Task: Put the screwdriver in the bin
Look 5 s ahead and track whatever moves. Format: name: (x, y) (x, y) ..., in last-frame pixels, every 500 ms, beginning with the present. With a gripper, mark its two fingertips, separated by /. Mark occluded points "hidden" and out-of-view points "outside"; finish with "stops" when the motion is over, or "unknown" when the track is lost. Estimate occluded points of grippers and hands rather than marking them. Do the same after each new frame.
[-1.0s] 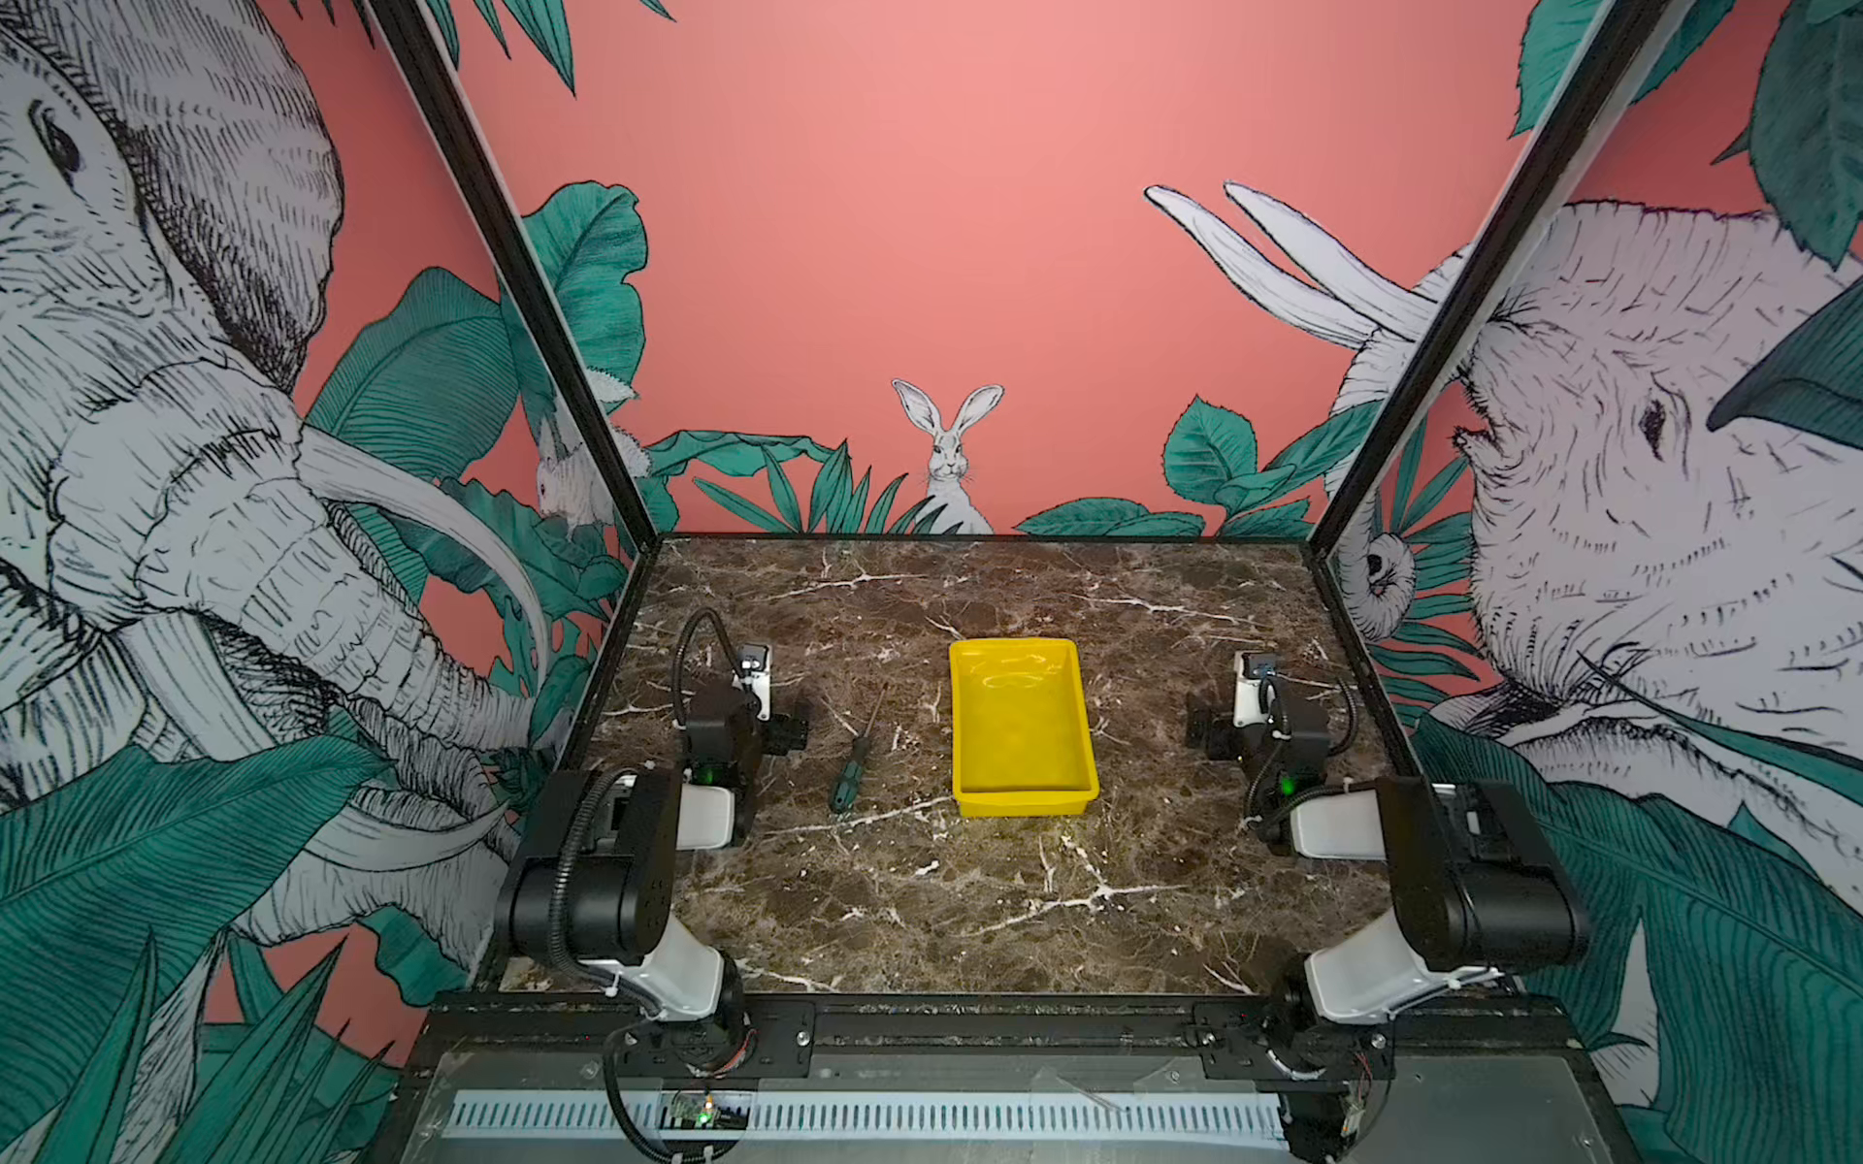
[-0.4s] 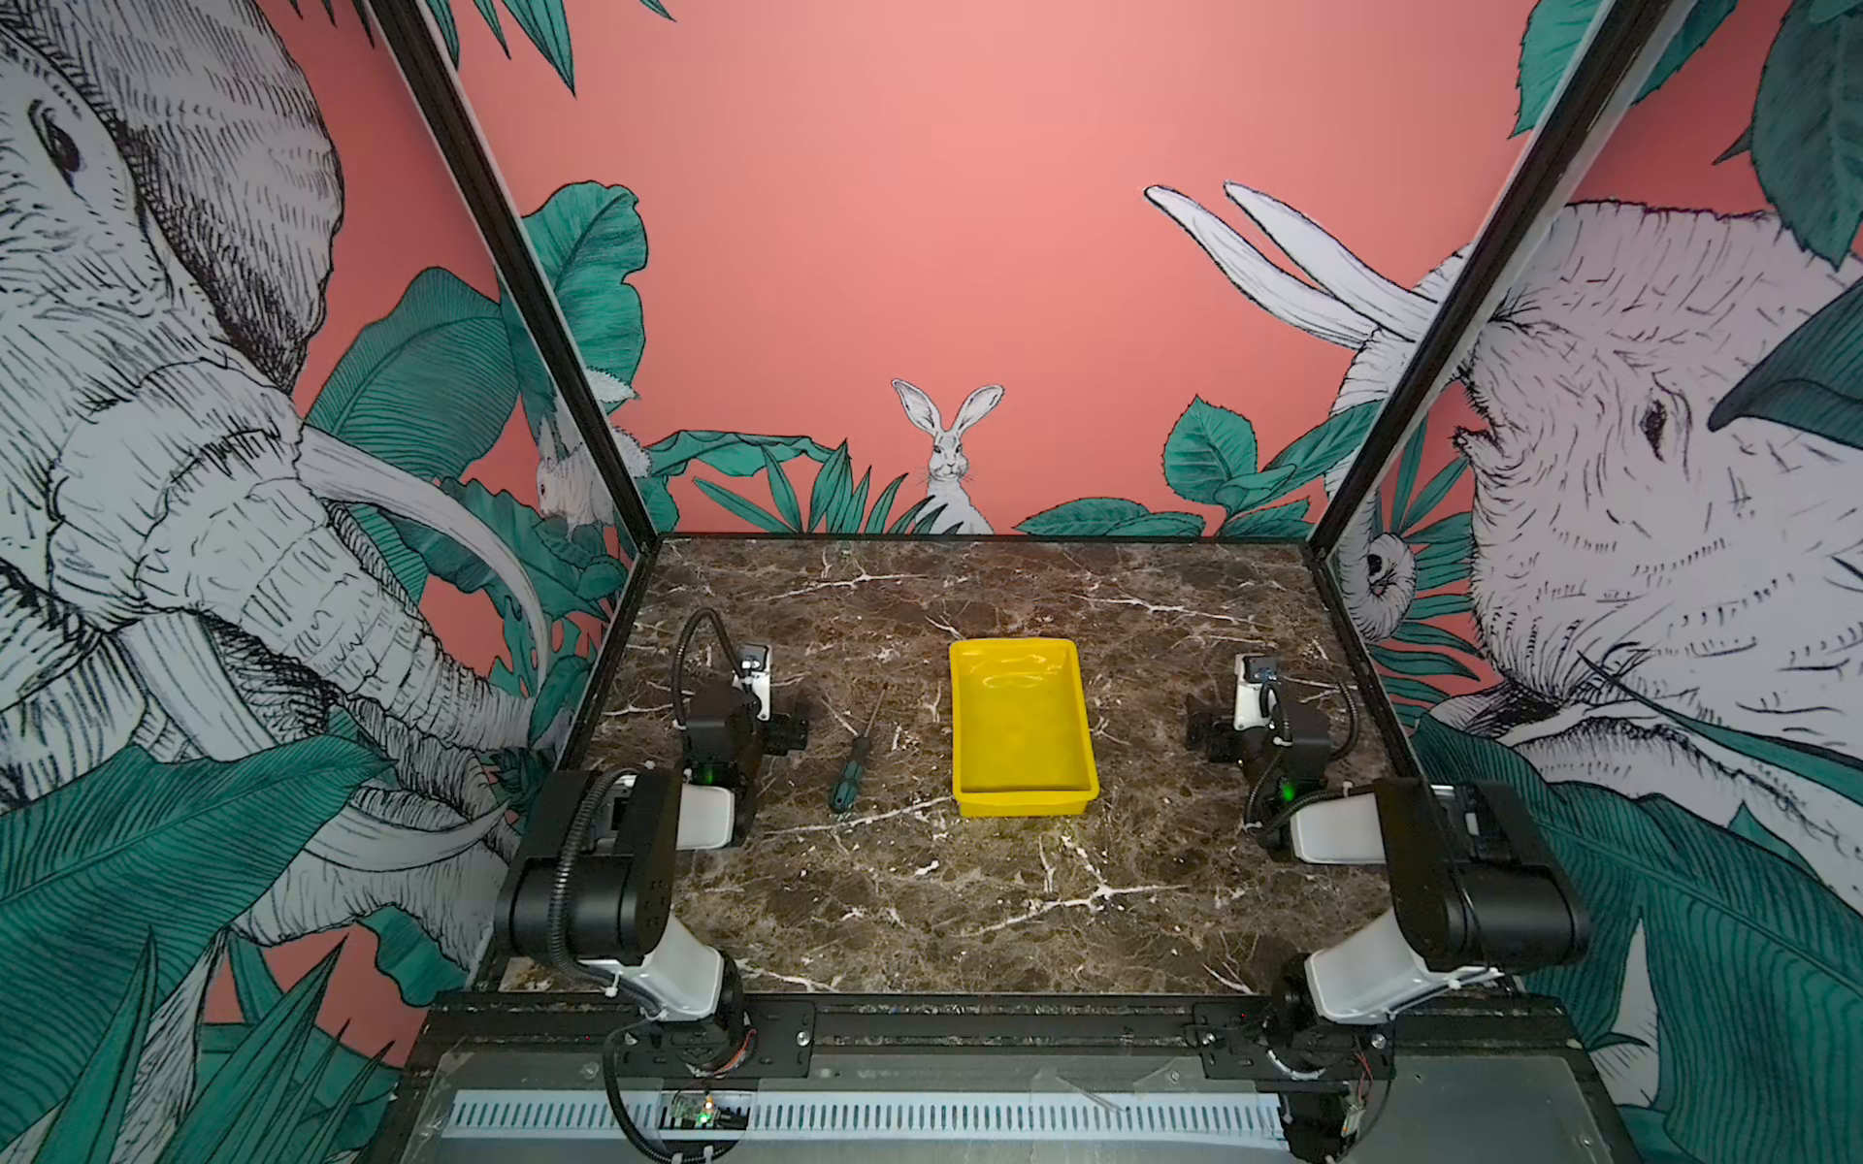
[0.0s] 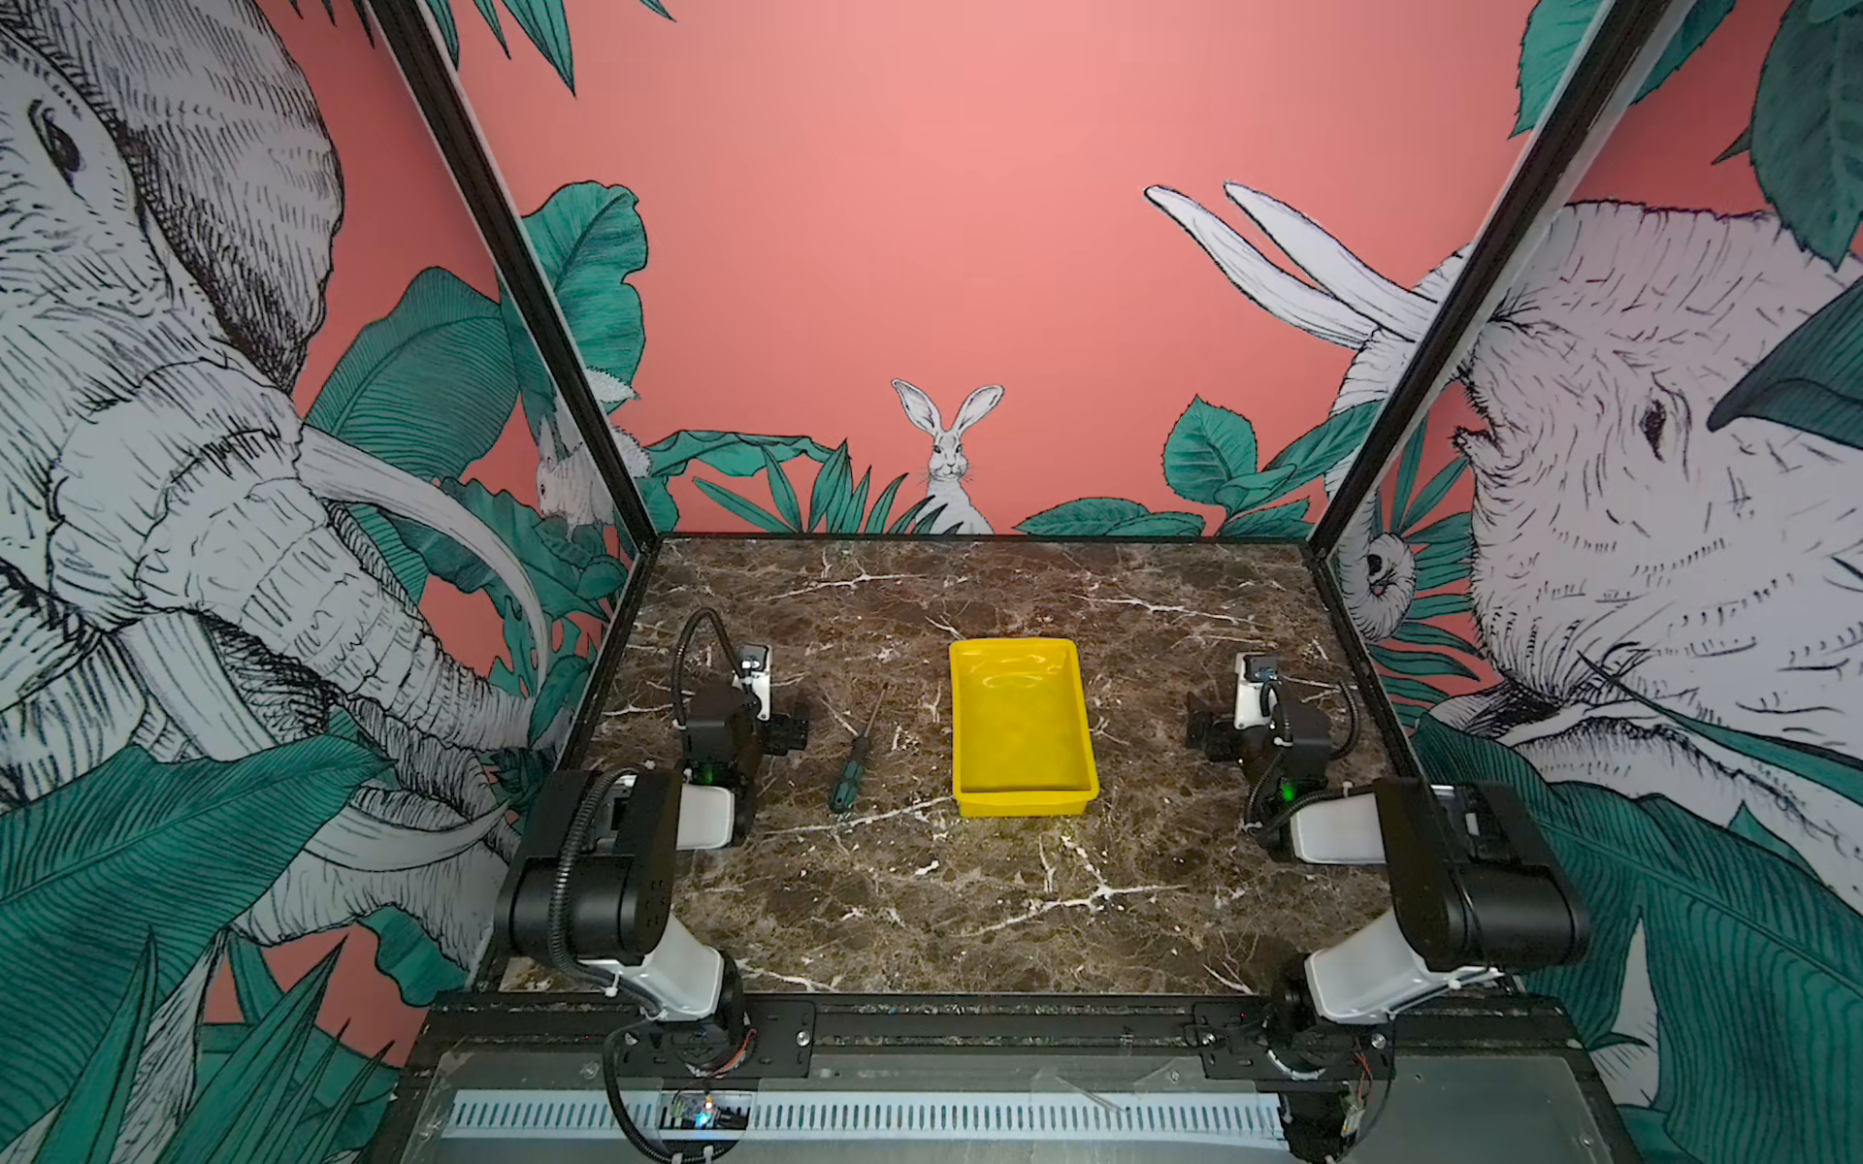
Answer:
green-handled screwdriver: (856, 760) (856, 760) (856, 760) (856, 760) (856, 760) (856, 760) (856, 760) (856, 760) (856, 760) (856, 754) (884, 714)
left gripper: (804, 745)/(806, 719) (804, 745)/(806, 716) (792, 725)/(798, 681) (798, 704)/(804, 661) (838, 722)/(844, 678) (862, 768)/(870, 722) (862, 779)/(872, 736) (862, 782)/(872, 748) (862, 774)/(869, 754) (863, 766)/(869, 751) (889, 727)/(897, 713)
right gripper: (1191, 745)/(1188, 719) (1191, 745)/(1188, 716) (1196, 733)/(1191, 690) (1225, 695)/(1217, 655) (1202, 742)/(1196, 701) (1193, 760)/(1188, 719) (1186, 765)/(1180, 726) stops

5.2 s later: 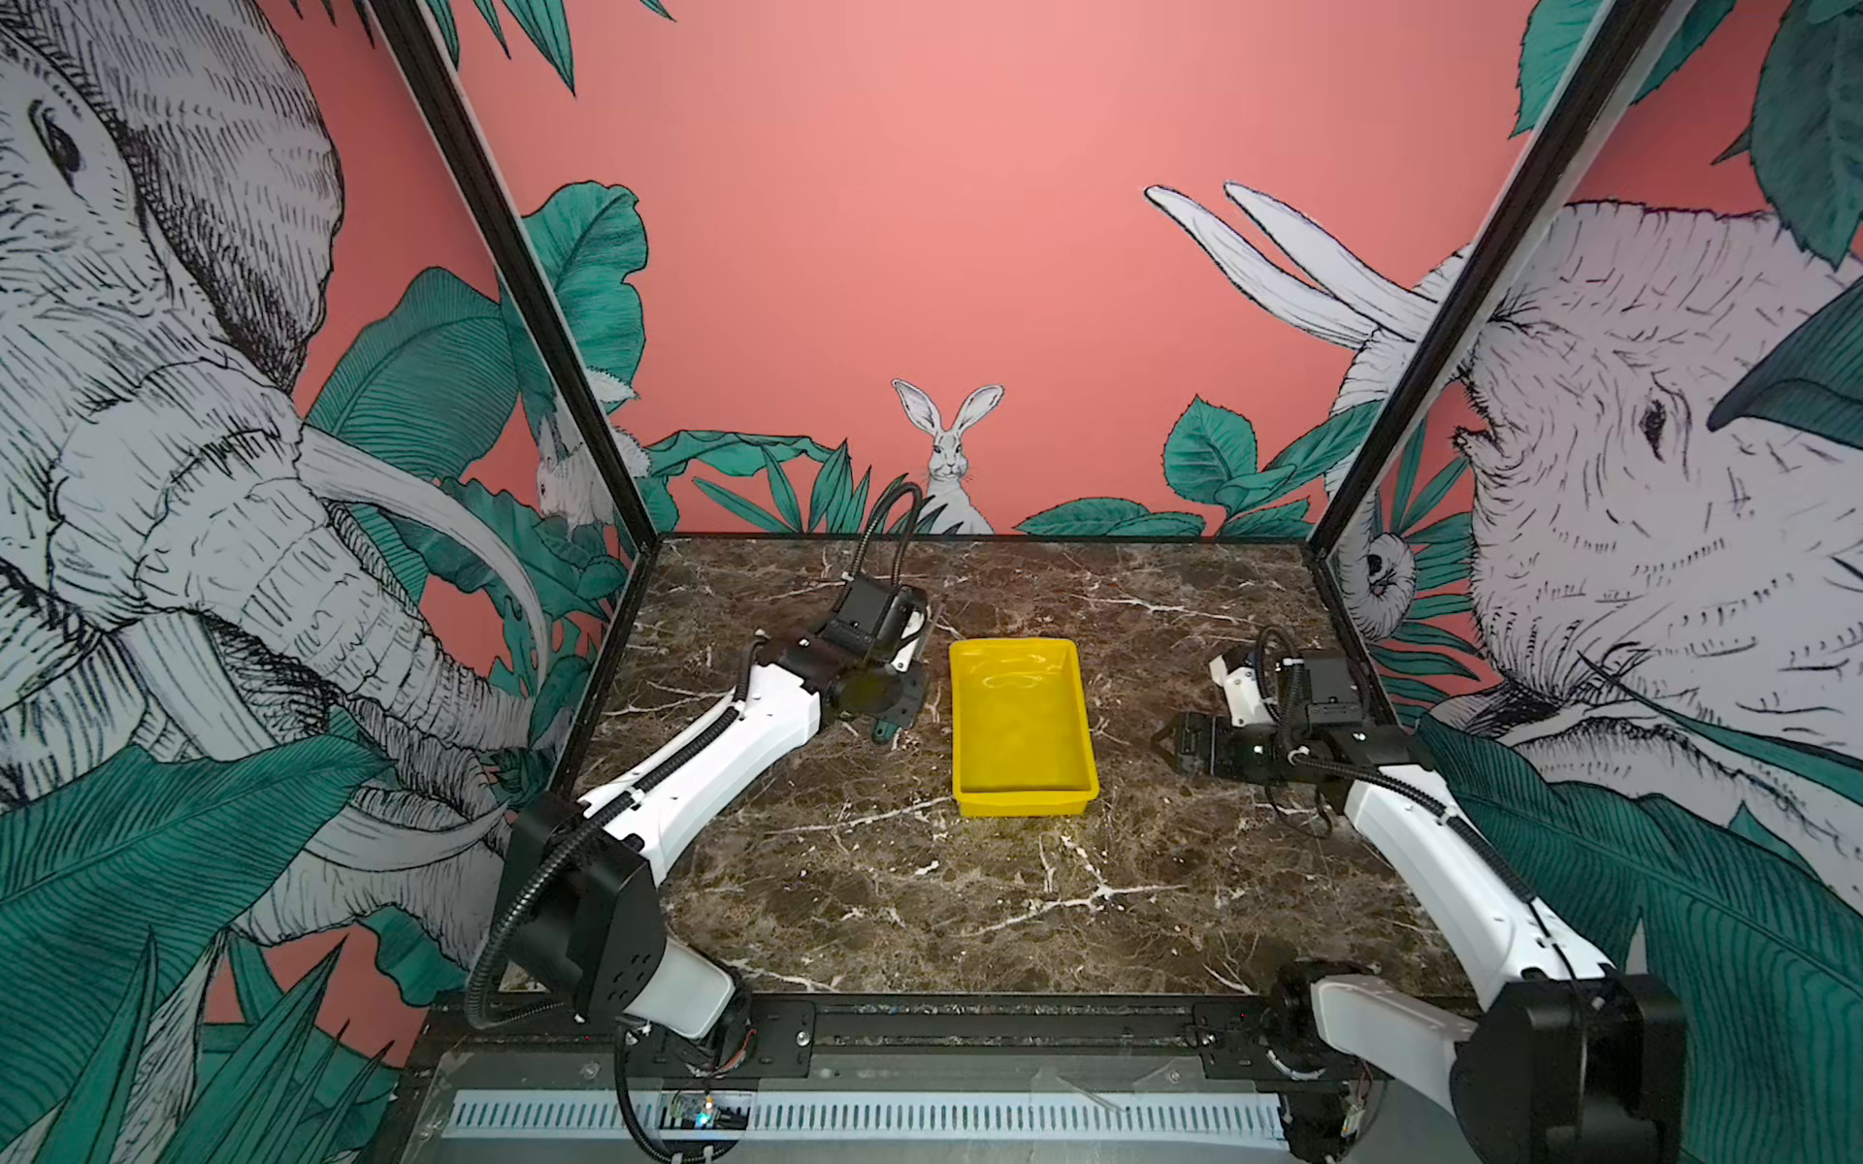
green-handled screwdriver: (902, 690) (1007, 707) (1011, 719) (1016, 730) stops
left gripper: (905, 704)/(914, 690) (1010, 725)/(1019, 710) (1012, 736)/(1022, 721) (1014, 747)/(1025, 733) (1020, 753)/(1033, 736) (1041, 737)/(1059, 707) (1008, 714)/(1029, 673) (923, 701)/(941, 658) (879, 722)/(894, 682) (835, 742)/(846, 706) (803, 761)/(811, 726)
right gripper: (1176, 765)/(1173, 733) (1182, 768)/(1176, 730) (1181, 771)/(1176, 736) (1180, 774)/(1176, 741) (1183, 779)/(1179, 746) (1202, 787)/(1197, 751) (1214, 775)/(1208, 735) (1213, 747)/(1207, 704) (1210, 739)/(1204, 697) stops

